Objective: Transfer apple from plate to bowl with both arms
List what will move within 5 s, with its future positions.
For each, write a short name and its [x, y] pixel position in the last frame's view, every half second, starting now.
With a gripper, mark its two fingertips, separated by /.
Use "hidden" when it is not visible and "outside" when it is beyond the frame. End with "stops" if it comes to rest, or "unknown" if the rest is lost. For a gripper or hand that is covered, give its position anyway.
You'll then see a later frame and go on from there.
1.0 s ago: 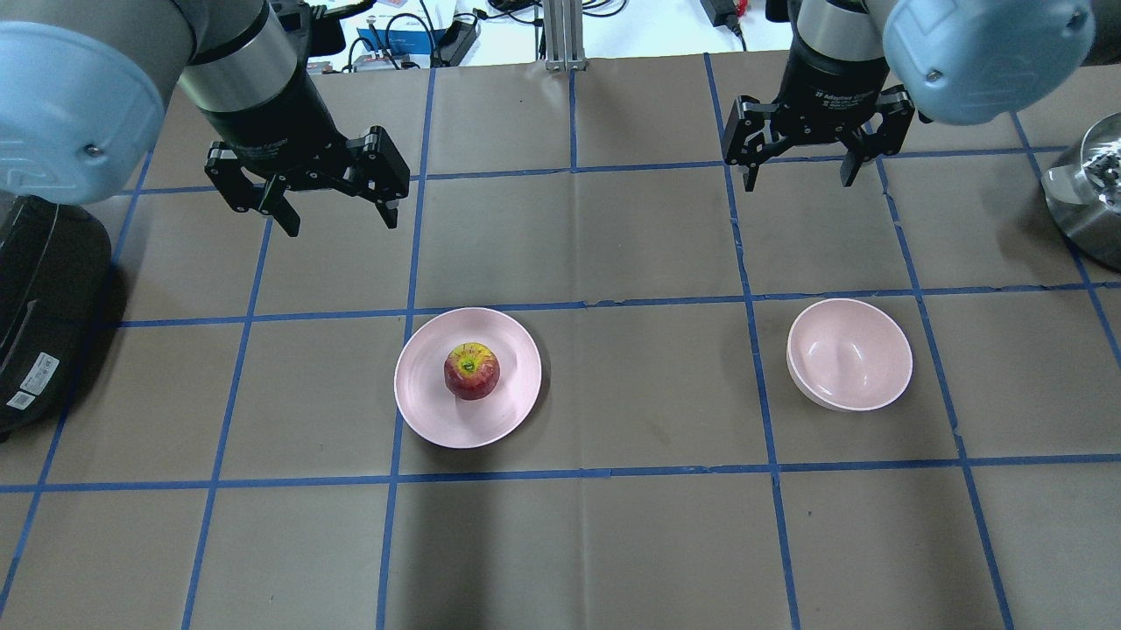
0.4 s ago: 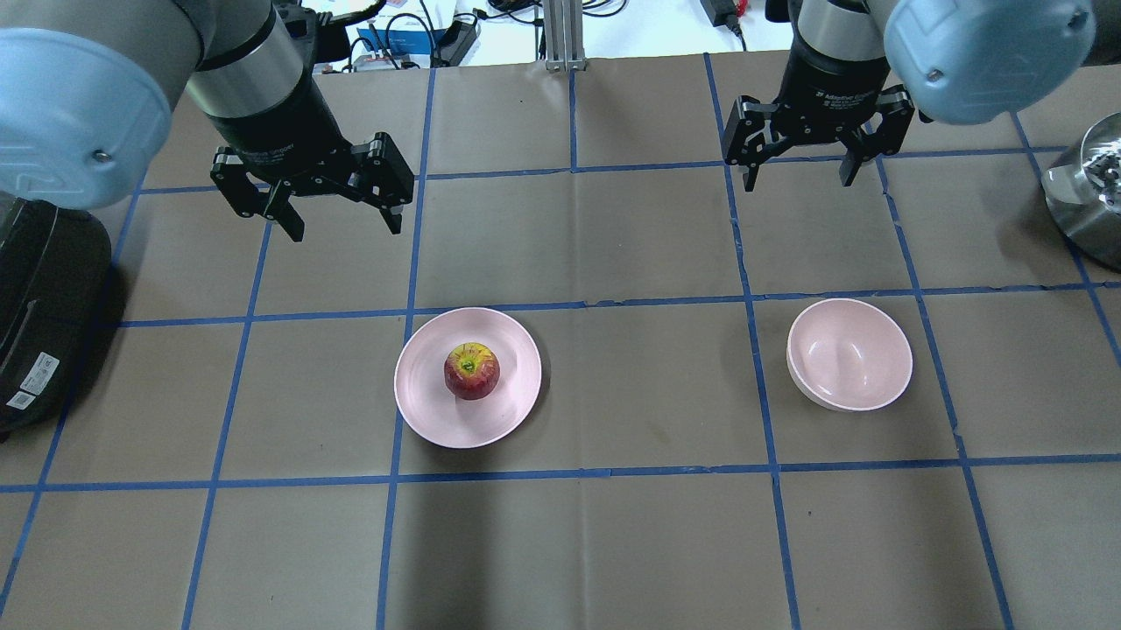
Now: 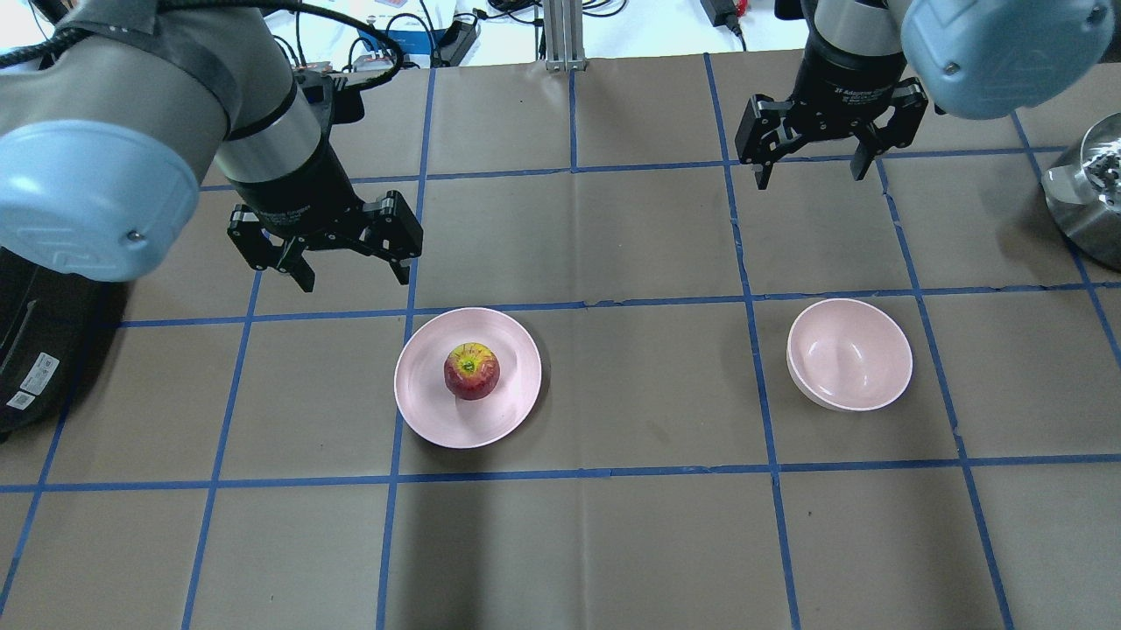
red apple: [471, 371] [471, 371] [471, 371] [469, 363] [465, 342] [462, 314] [468, 299] [489, 307] [510, 315] [613, 329] [673, 335]
pink bowl: [849, 353] [849, 353] [849, 353] [849, 353] [826, 346] [758, 324] [709, 314] [694, 325] [679, 336] stops
robot's left gripper: [318, 285]/[404, 278] [386, 339]/[459, 332] [440, 357]/[504, 353] [452, 365]/[501, 364] [440, 327]/[493, 324] [434, 294]/[492, 289] [435, 294]/[494, 288] [438, 298]/[496, 292] [471, 312]/[528, 302] [584, 329]/[634, 311] [652, 339]/[696, 313]
robot's right gripper: [765, 181]/[852, 174] [821, 221]/[903, 215] [865, 292]/[935, 288] [870, 349]/[920, 348] [891, 356]/[896, 357] [845, 318]/[849, 318] [743, 329]/[746, 329] [722, 343]/[729, 344] [713, 273]/[773, 279] [775, 158]/[863, 160] [786, 168]/[877, 169]

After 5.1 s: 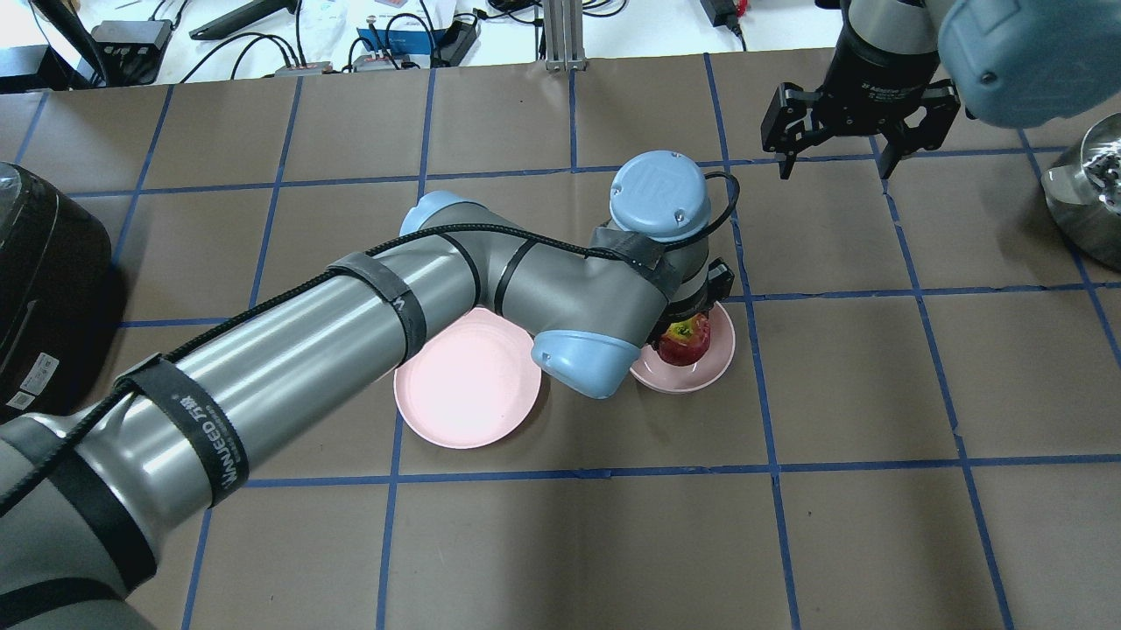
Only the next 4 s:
robot's left gripper: [655, 341]/[698, 315] [649, 351]/[700, 321] [614, 331]/[677, 299] [462, 283]/[541, 261] [326, 243]/[416, 229] [304, 236]/[396, 224] stops
robot's right gripper: [787, 170]/[878, 171] [800, 171]/[890, 173] [803, 169]/[894, 172] [807, 166]/[898, 168] [823, 172]/[922, 173] [826, 180]/[928, 180] [821, 181]/[922, 182] [808, 168]/[906, 171] [790, 175]/[886, 176]

